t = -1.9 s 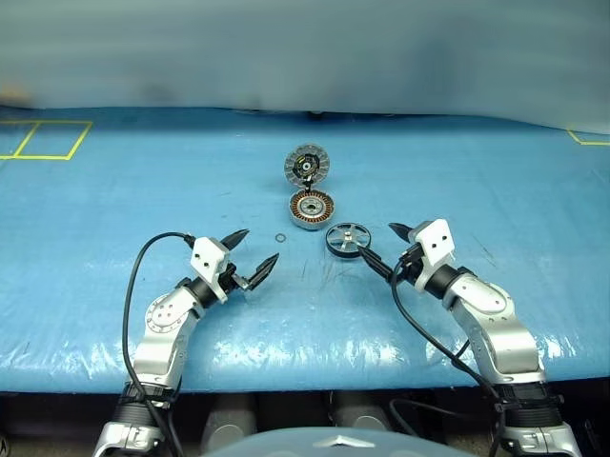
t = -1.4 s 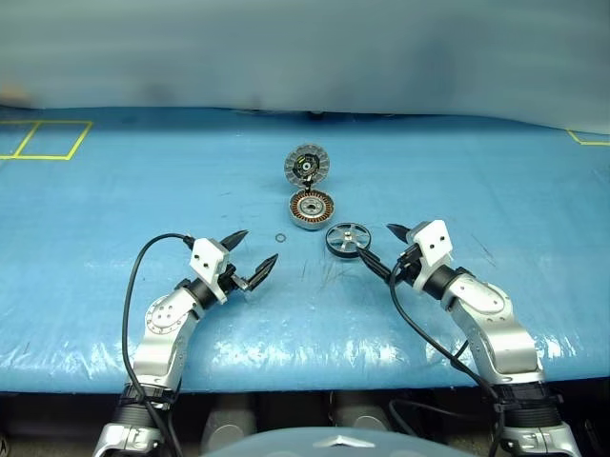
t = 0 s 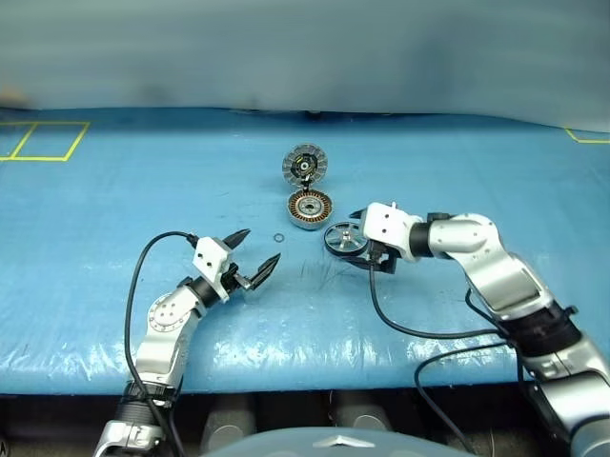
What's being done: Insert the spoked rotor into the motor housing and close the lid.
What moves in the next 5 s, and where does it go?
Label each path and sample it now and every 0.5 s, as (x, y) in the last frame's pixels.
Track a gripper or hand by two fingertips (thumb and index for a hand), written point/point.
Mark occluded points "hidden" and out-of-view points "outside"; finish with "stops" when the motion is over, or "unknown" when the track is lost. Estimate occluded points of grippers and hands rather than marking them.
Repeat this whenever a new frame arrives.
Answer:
motor housing with copper coils: (310, 209) (312, 209) (310, 209) (308, 209) (308, 209) (311, 209) (311, 236) (308, 257) (297, 264) (299, 264) (307, 244)
round ribbed motor lid: (305, 166) (308, 165) (306, 165) (304, 165) (303, 165) (310, 165) (322, 189) (323, 212) (299, 212) (299, 213) (302, 195)
spoked rotor: (348, 240) (348, 240) (348, 240) (348, 240) (348, 240) (349, 240) (357, 241) stops
left gripper: (251, 229)/(281, 253) (248, 241)/(278, 262) (245, 244)/(276, 264) (244, 243)/(276, 264) (243, 245)/(274, 265) (240, 248)/(271, 268) (241, 248)/(271, 269) (243, 248)/(273, 269) (243, 250)/(273, 271) (245, 248)/(274, 270) (247, 247)/(276, 268)
right gripper: (349, 215)/(339, 258) (319, 211)/(315, 245) (307, 207)/(301, 239) (310, 206)/(306, 238) (309, 207)/(305, 239) (311, 211)/(307, 233) (308, 236)/(299, 260) (304, 256)/(293, 280) (302, 261)/(286, 294) (328, 226)/(298, 259) (336, 233)/(312, 265)
human hand: outside outside outside (599, 386)/(583, 383) (597, 386)/(580, 384) (595, 389)/(578, 391) (595, 395)/(583, 405) (592, 395)/(584, 408) (576, 393)/(572, 406) (320, 238)/(339, 248) (317, 227)/(335, 231)

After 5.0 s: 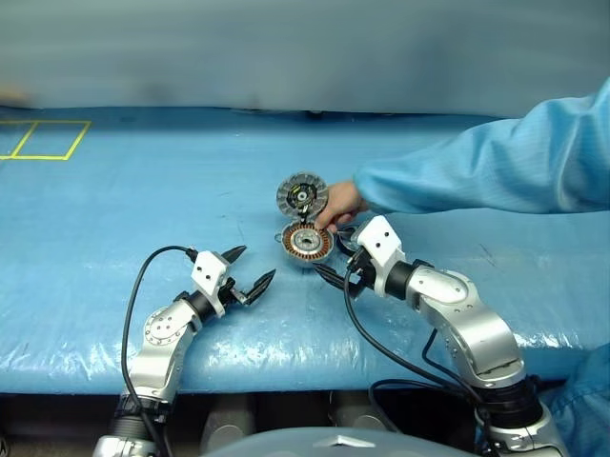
motor housing with copper coils: (307, 244) (310, 212) (310, 212) (310, 212) (310, 212) (310, 212) (315, 236) (301, 268) (289, 272) (294, 273) (294, 273)
round ribbed motor lid: (302, 195) (299, 169) (299, 169) (299, 169) (299, 169) (299, 169) (318, 190) (312, 222) (290, 223) (297, 223) (297, 223)
left gripper: (247, 247)/(276, 268) (247, 247)/(276, 269) (248, 249)/(278, 271) (246, 252)/(276, 273) (245, 251)/(275, 272) (244, 253)/(274, 273) (241, 255)/(272, 275) (242, 254)/(272, 275) (234, 257)/(263, 278) (233, 247)/(262, 270) (241, 228)/(265, 254)
right gripper: (336, 233)/(312, 265) (334, 240)/(308, 272) (314, 224)/(303, 255) (308, 213)/(304, 246) (312, 211)/(308, 245) (310, 214)/(308, 235) (316, 238)/(311, 259) (301, 271)/(290, 293) (291, 265)/(266, 296) (323, 246)/(299, 279) (350, 266)/(328, 292)
human hand: (317, 227)/(335, 231) (350, 207)/(363, 214) (485, 279)/(485, 285) (539, 308)/(534, 313) (554, 340)/(547, 341) outside outside outside outside outside outside

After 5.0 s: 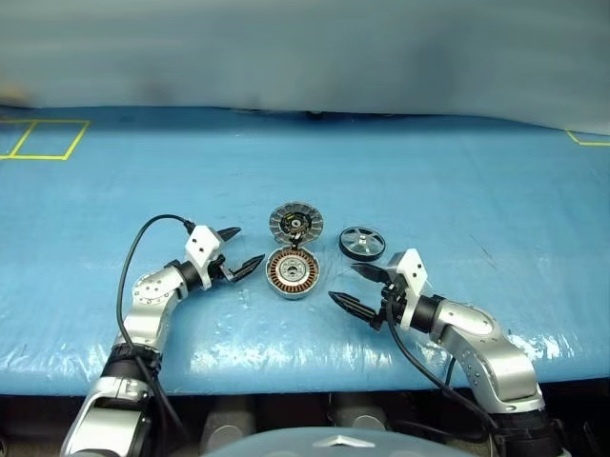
small metal washer: hidden hidden hidden hidden (269, 234) (275, 233) (278, 233) (280, 233) (280, 230) (270, 231) (257, 250)
left gripper: (241, 228)/(265, 254) (260, 224)/(277, 250) (274, 222)/(286, 245) (284, 221)/(291, 239) (267, 228)/(272, 238) (258, 249)/(264, 257) (266, 236)/(277, 249) (273, 224)/(287, 241) (277, 223)/(285, 234) (268, 227)/(276, 234) (255, 246)/(262, 252)

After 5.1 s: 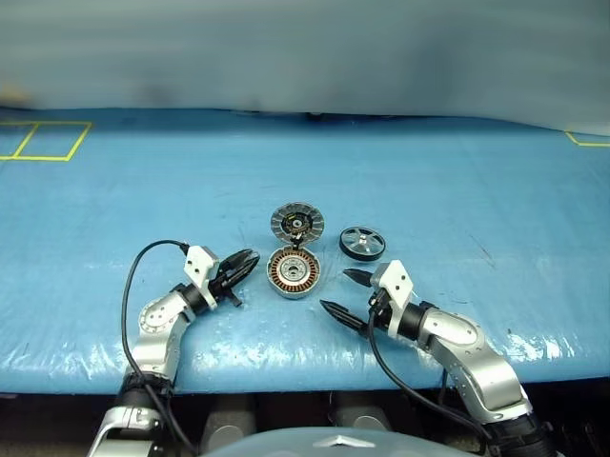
small metal washer: (254, 254) (271, 257) (285, 261) (299, 266) stops
left gripper: (253, 250)/(259, 256) (270, 253)/(275, 260) (285, 257)/(289, 266) (300, 260)/(303, 271) (299, 259)/(301, 271) (295, 256)/(296, 269) (294, 258)/(295, 271) (294, 256)/(295, 267) (294, 252)/(295, 259) stops

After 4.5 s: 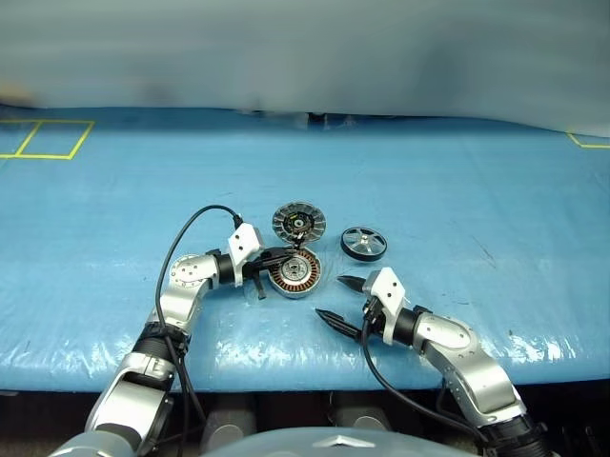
left gripper: (295, 249)/(295, 254) (296, 253)/(295, 259) (297, 257)/(296, 263) (299, 260)/(298, 266) (299, 261)/(298, 267) (298, 262)/(298, 268) (301, 263)/(300, 268) (304, 263)/(303, 268) (301, 265)/(300, 270) (296, 267)/(296, 272) (293, 267)/(293, 272)
right gripper: (336, 278)/(315, 308) (336, 277)/(315, 308) (336, 276)/(315, 307) (336, 276)/(314, 307) (336, 276)/(314, 307) (335, 276)/(314, 307) (335, 275)/(313, 306) (335, 275)/(313, 306) (355, 254)/(329, 282) (380, 228)/(351, 253) (391, 222)/(362, 246)

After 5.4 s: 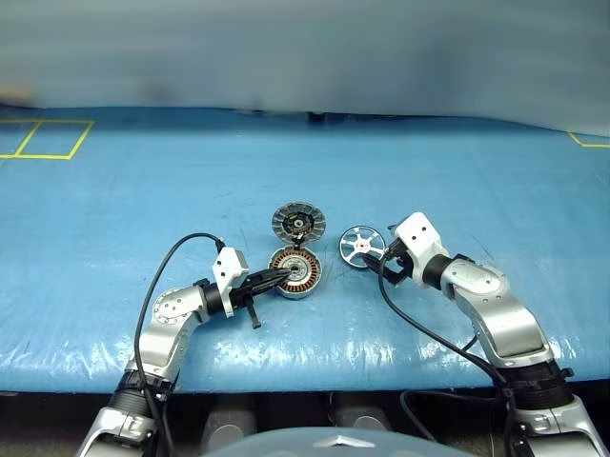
spoked rotor: (362, 247) (361, 247) (363, 247) (360, 246) (361, 244) (360, 245) (356, 247) (333, 255) (309, 261) (301, 263) (299, 265)
left gripper: (291, 270)/(290, 274) (291, 269)/(291, 274) (289, 271)/(289, 275) (288, 271)/(288, 275) (288, 271)/(288, 275) (288, 271)/(288, 275) (283, 274)/(283, 279) (278, 279)/(279, 284) stops
right gripper: (387, 227)/(361, 255) (382, 229)/(357, 259) (376, 240)/(361, 261) (372, 248)/(364, 253) (371, 248)/(363, 252) (371, 250)/(364, 255) (367, 253)/(361, 258) (344, 260)/(339, 267) (322, 266)/(317, 273) (314, 266)/(309, 273) (311, 268)/(305, 276)

